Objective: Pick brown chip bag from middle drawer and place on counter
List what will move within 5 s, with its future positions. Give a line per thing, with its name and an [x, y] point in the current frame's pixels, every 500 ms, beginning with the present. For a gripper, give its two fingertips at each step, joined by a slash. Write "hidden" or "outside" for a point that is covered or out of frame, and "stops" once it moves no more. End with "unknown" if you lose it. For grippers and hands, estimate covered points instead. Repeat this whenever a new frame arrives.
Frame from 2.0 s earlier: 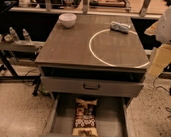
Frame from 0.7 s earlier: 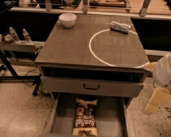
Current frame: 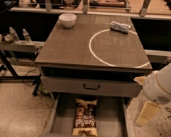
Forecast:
white robot gripper with yellow fingers: [134, 79]/[137, 125] [128, 85]/[127, 127] [118, 92]/[113, 129] [110, 98]/[101, 130] [107, 99]/[96, 129] [106, 101]/[93, 130] [102, 108]/[85, 132] [99, 111]/[82, 132] [97, 112]/[79, 132] [92, 114]/[80, 126] [88, 115]/[81, 120]

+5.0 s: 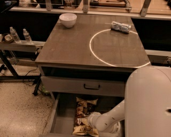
brown chip bag: [86, 117] [90, 115] [94, 113] [98, 112] [99, 113] [99, 111] [102, 108] [114, 112] [119, 113] [122, 113] [129, 117]
white robot gripper with yellow fingers: [88, 115]/[81, 120] [91, 113]/[86, 117] [94, 110]/[91, 114] [98, 109]/[96, 113] [98, 109]/[96, 114] [99, 108]/[97, 112] [102, 105]/[100, 109] [114, 107]/[113, 112] [119, 108]/[118, 113] [122, 108]/[121, 113] [130, 111]/[129, 116]

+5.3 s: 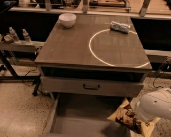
brown chip bag: [134, 119] [137, 120] [139, 123] [138, 118] [137, 113] [133, 104] [128, 92] [124, 82] [121, 68] [117, 51] [113, 35]
white robot gripper with yellow fingers: [134, 113]/[133, 118] [137, 114]/[136, 119] [139, 117]/[138, 122] [140, 112]/[139, 117] [140, 106]/[139, 112] [137, 97]/[137, 103] [133, 84]/[132, 90] [129, 74]/[129, 80] [125, 60]/[126, 66] [121, 43]/[122, 49] [117, 26]/[119, 32]

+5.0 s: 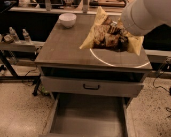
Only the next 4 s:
brown chip bag: [113, 35] [108, 28] [105, 26] [103, 29] [101, 35] [103, 36] stops
white robot gripper with yellow fingers: [117, 26]/[119, 32] [112, 18]/[114, 25] [109, 17]/[111, 24] [107, 20]/[109, 26] [103, 25]/[107, 32] [96, 15]/[113, 38] [98, 3]/[121, 37] [114, 0]/[134, 29] outside

